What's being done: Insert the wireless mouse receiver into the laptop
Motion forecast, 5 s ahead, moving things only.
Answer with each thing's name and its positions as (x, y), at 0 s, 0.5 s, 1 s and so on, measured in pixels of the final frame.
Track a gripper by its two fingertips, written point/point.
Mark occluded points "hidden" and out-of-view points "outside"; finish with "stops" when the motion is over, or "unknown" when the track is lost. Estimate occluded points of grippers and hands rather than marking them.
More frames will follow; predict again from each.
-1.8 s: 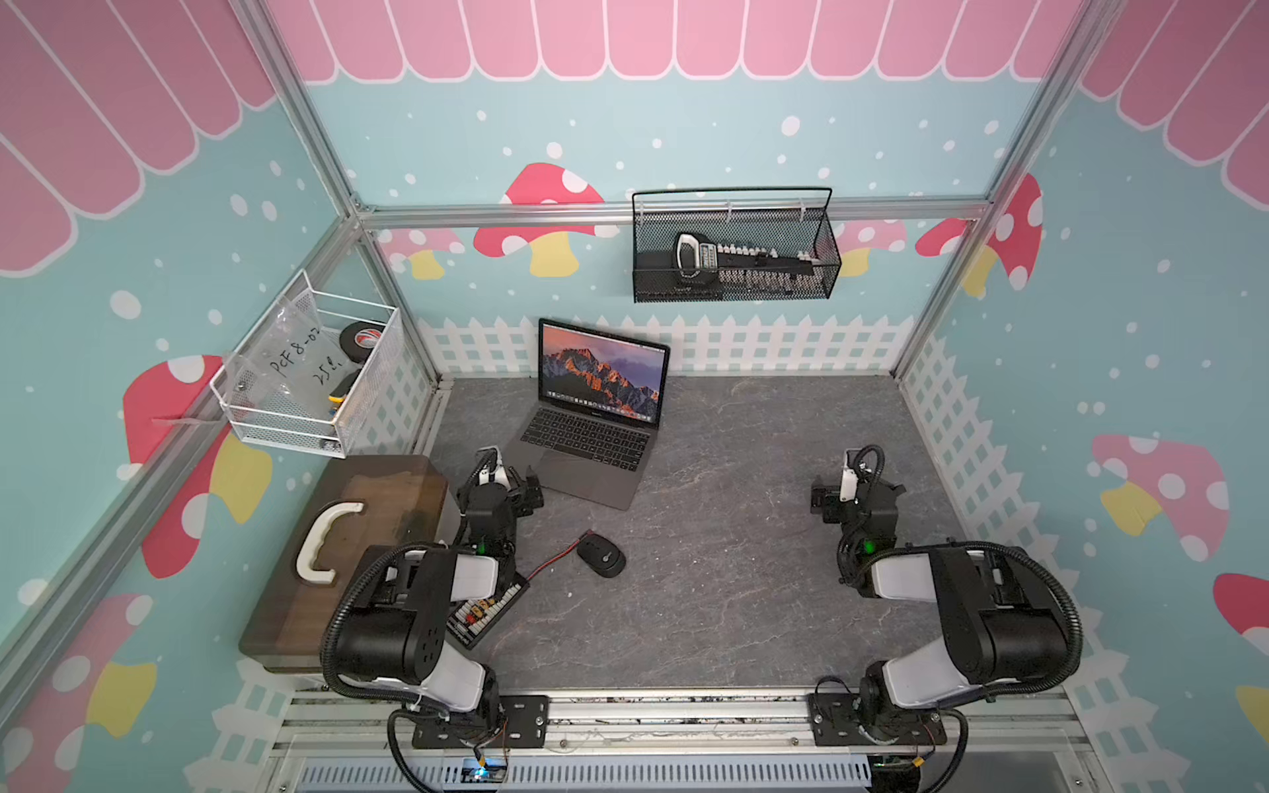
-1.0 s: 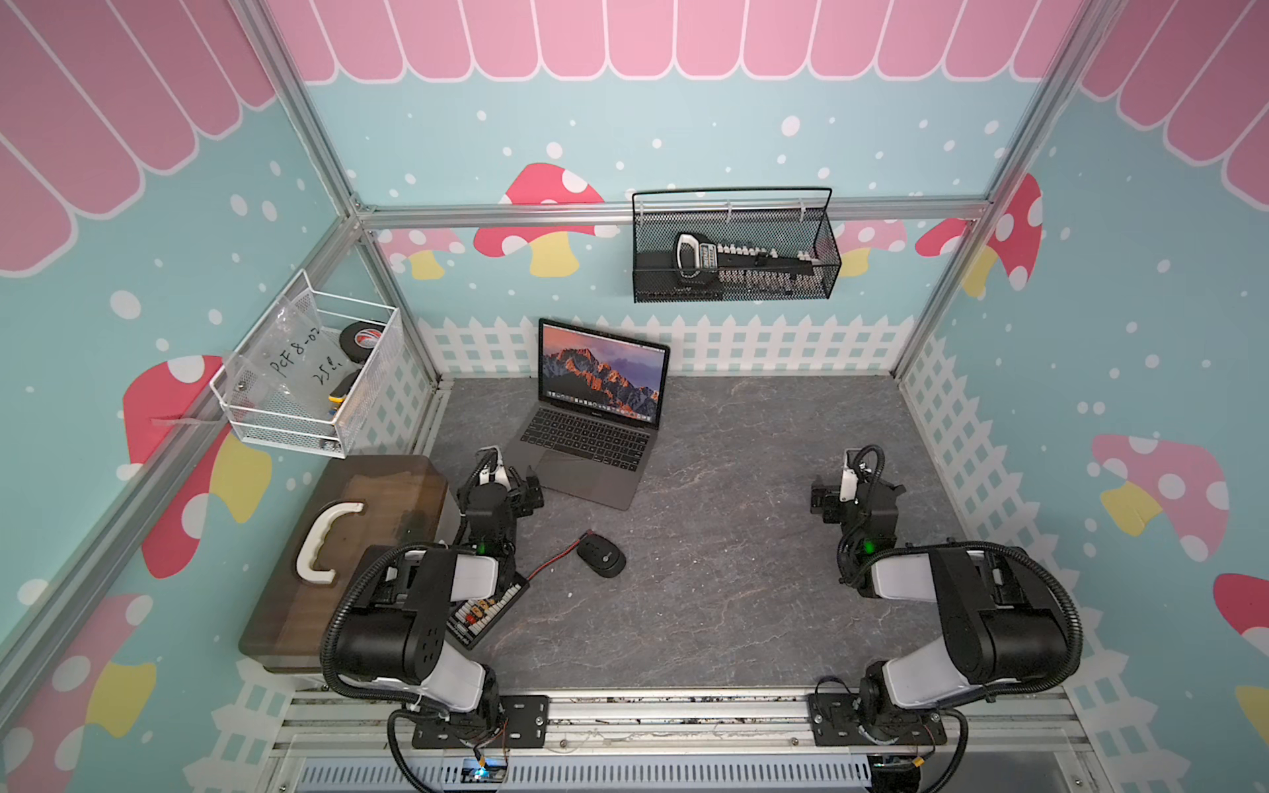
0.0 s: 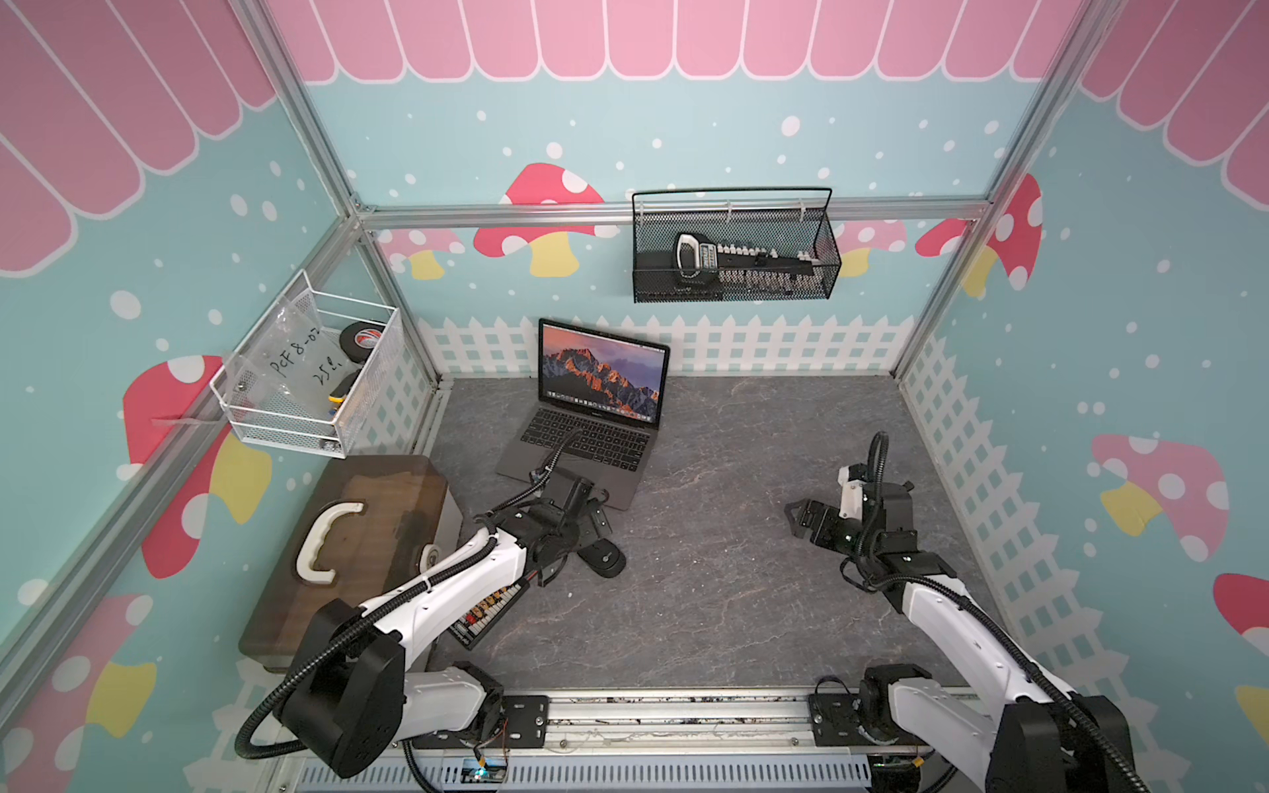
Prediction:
black wireless mouse: (601, 553) hidden hidden (646, 537) (646, 537) (647, 537) (650, 539) (653, 532) (685, 512) (699, 516) (700, 521)
robot's left gripper: (554, 542)/(600, 520) (597, 564)/(639, 540) (636, 552)/(680, 535) (532, 560)/(567, 525) (527, 549)/(563, 517) (537, 547)/(570, 518) (546, 545)/(576, 518) (555, 535)/(586, 513) (632, 470)/(670, 509) (675, 486)/(689, 538) (689, 506)/(694, 534)
robot's right gripper: (787, 508)/(827, 522) (755, 527)/(794, 533) (725, 545)/(762, 536) (662, 539)/(692, 512) (641, 549)/(666, 517) (642, 544)/(666, 516) (649, 551)/(672, 524) (648, 543)/(666, 523) (696, 501)/(715, 487) (707, 527)/(725, 515) (697, 530)/(710, 520)

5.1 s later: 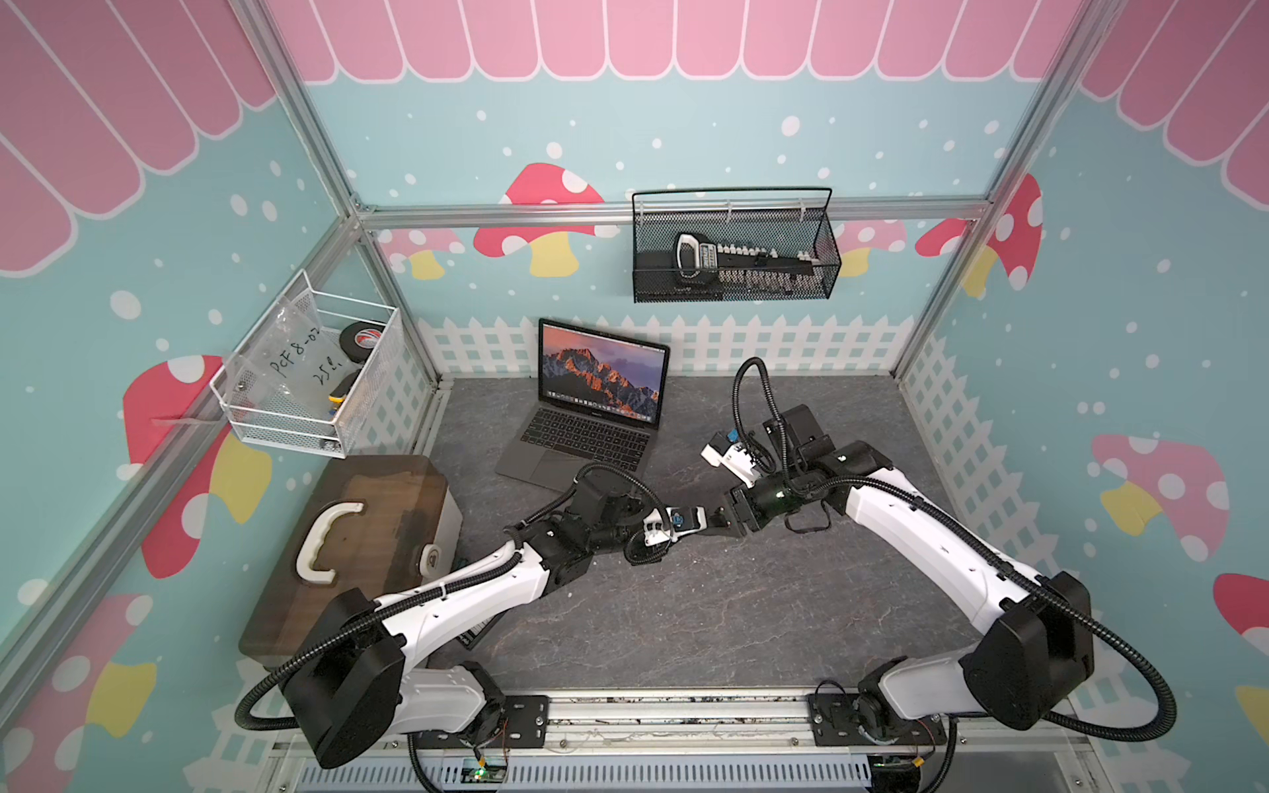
black wireless mouse: (700, 521) (690, 529) (674, 519) (670, 521) (666, 523) (666, 524) (665, 525) (666, 525) (667, 521) (669, 509) (666, 497)
robot's left gripper: (689, 519)/(691, 531) (684, 535)/(687, 544) (671, 529)/(675, 537) (671, 529)/(675, 537) (670, 529)/(674, 536) (671, 532)/(674, 539) (669, 530)/(673, 537) (670, 532)/(674, 539) (671, 528)/(674, 535) (668, 521)/(672, 528) (654, 506)/(659, 512)
robot's right gripper: (697, 528)/(711, 518) (711, 525)/(731, 497) (704, 528)/(717, 487) (691, 524)/(700, 491) (689, 521)/(695, 499) (687, 526)/(695, 499) (688, 522)/(694, 501) (692, 523)/(699, 499) (687, 522)/(694, 500) (711, 505)/(715, 495) (749, 505)/(752, 503)

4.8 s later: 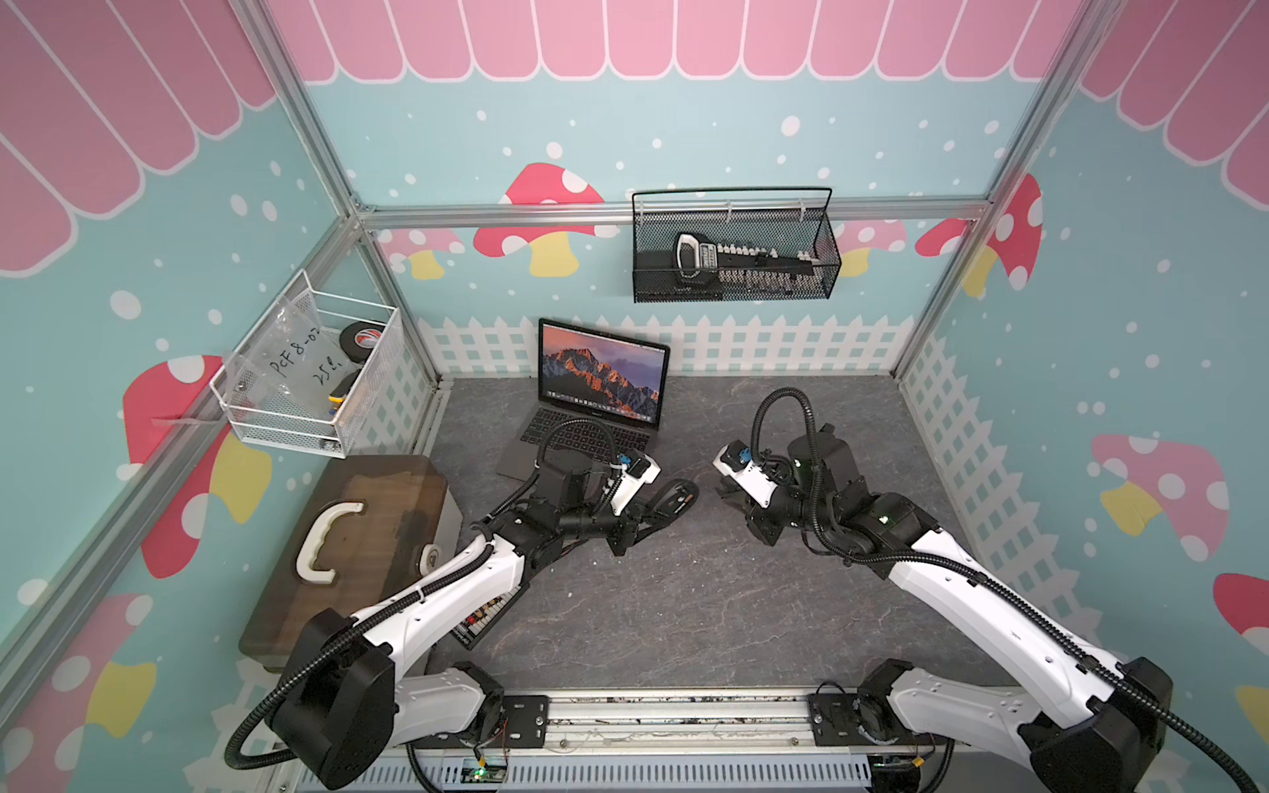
black wireless mouse: (670, 502) (658, 487) (646, 472) (634, 458) (664, 416) (681, 421) (684, 420) (682, 420) stops
black mouse battery cover: (728, 494) (749, 512) (770, 531) (791, 549) stops
robot's left gripper: (664, 514)/(668, 520) (634, 493)/(641, 496) (620, 490)/(627, 493) (635, 465)/(644, 466) (663, 421)/(673, 423) (680, 426)/(690, 430) (682, 425)/(691, 429) (678, 423)/(688, 427) stops
robot's right gripper: (725, 498)/(727, 495) (784, 558)/(789, 555) (772, 557)/(787, 549) (717, 442)/(761, 451) (696, 409)/(708, 430) (700, 411)/(702, 428) (696, 407)/(695, 420) (694, 408)/(693, 416) (703, 425)/(705, 433) (701, 406)/(702, 417) (693, 403)/(692, 410)

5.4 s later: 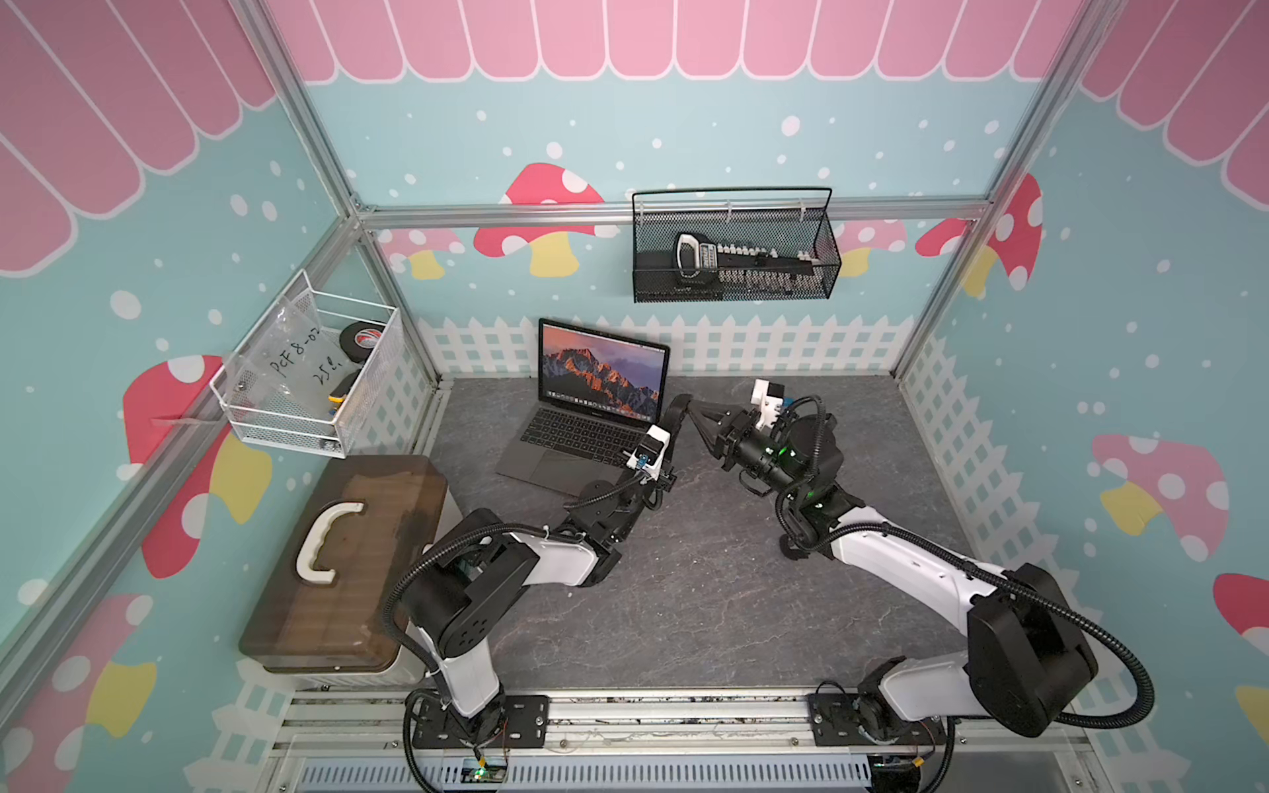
robot's right gripper: (690, 404)/(690, 410) (689, 410)/(689, 416) (698, 425)/(700, 430) (712, 414)/(717, 429) (716, 403)/(713, 422) (697, 411)/(693, 430) (689, 405)/(684, 419) (690, 405)/(687, 412) (691, 403)/(689, 409) (692, 407)/(691, 409) (730, 433)/(730, 434)

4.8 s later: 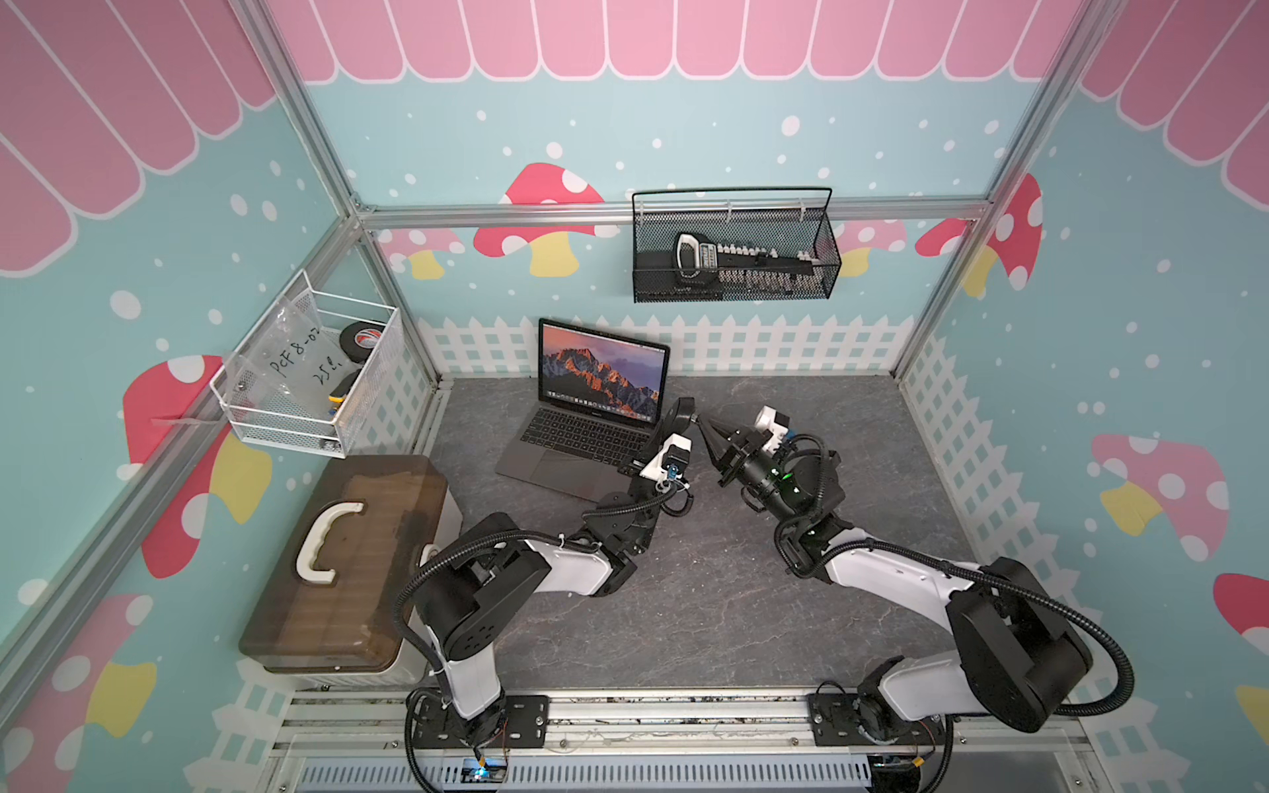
black wireless mouse: (680, 420) (676, 470) (687, 540) (694, 587) stops
tiny USB receiver: (696, 414) (725, 449) (754, 478) (771, 493) (762, 478) (753, 470) (751, 469) (749, 478) (754, 496) stops
robot's left gripper: (664, 422)/(674, 426) (671, 485)/(677, 491) (687, 571)/(687, 579) (675, 556)/(671, 605) (558, 434)/(602, 429) (520, 391)/(520, 391) (530, 400)/(530, 400) (544, 401)/(544, 400) (575, 417)/(575, 416) (510, 404)/(510, 403) (534, 403)/(535, 402)
robot's right gripper: (701, 416)/(700, 417) (781, 455)/(781, 456) (785, 496)/(785, 496) (779, 491)/(779, 492) (766, 472)/(767, 472) (760, 467)/(760, 467) (758, 464)/(758, 465) (755, 474)/(756, 475) (757, 492)/(758, 492) (760, 488)/(761, 489) (766, 487)/(767, 488)

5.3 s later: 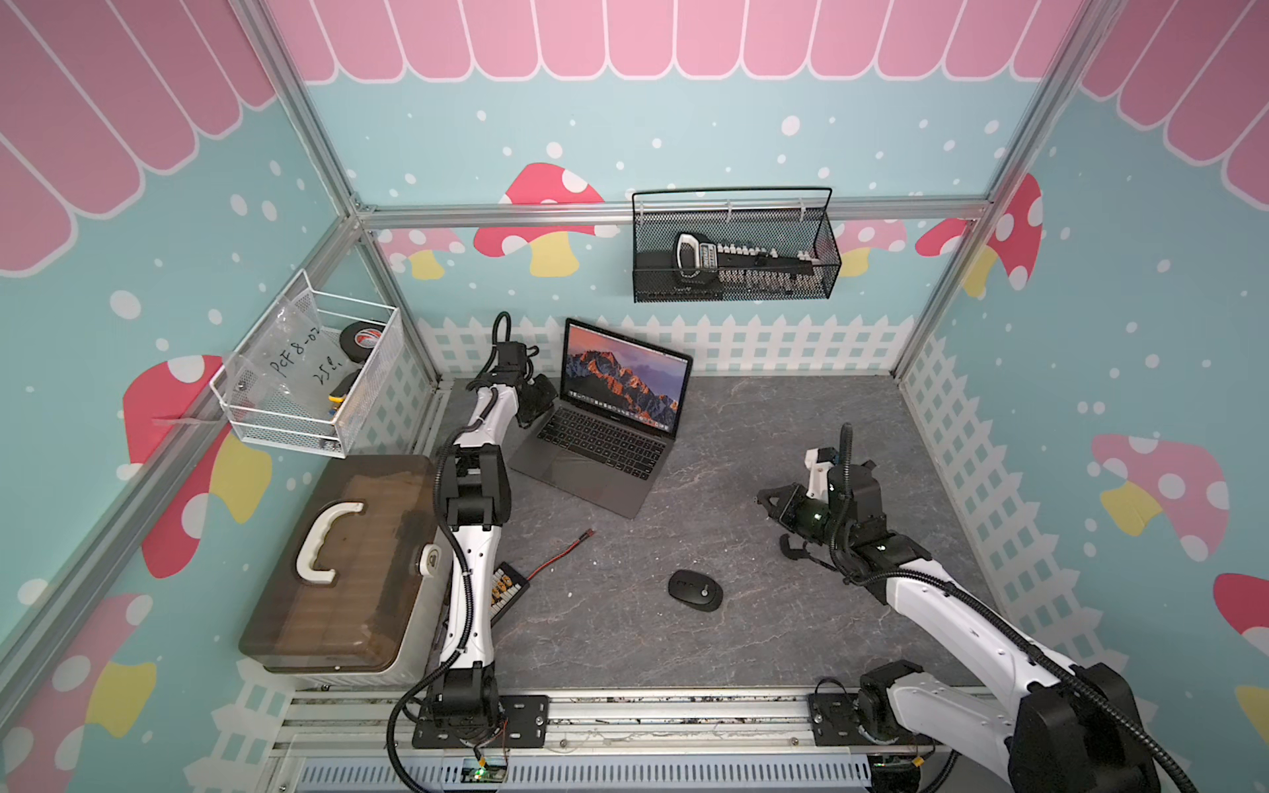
open gray laptop: (607, 418) (648, 439) (672, 454) stops
tiny USB receiver: (757, 500) (744, 522) (737, 535) (732, 531) (732, 531) (732, 531) hidden hidden hidden hidden hidden
robot's left gripper: (553, 405)/(554, 404) (612, 416)/(612, 416) (623, 424)/(631, 421) (585, 414)/(610, 403) (533, 435)/(578, 419) (485, 461)/(528, 435) (470, 469)/(513, 441) (473, 472)/(516, 443) (484, 474)/(525, 445) (533, 463)/(567, 436) (570, 421)/(604, 399)
robot's right gripper: (760, 494)/(761, 495) (738, 524)/(739, 525) (740, 530)/(741, 531) (734, 527)/(737, 530) (735, 513)/(752, 519) (734, 530)/(748, 515) (735, 539)/(740, 525) (734, 544)/(738, 531) (733, 541)/(736, 533) stops

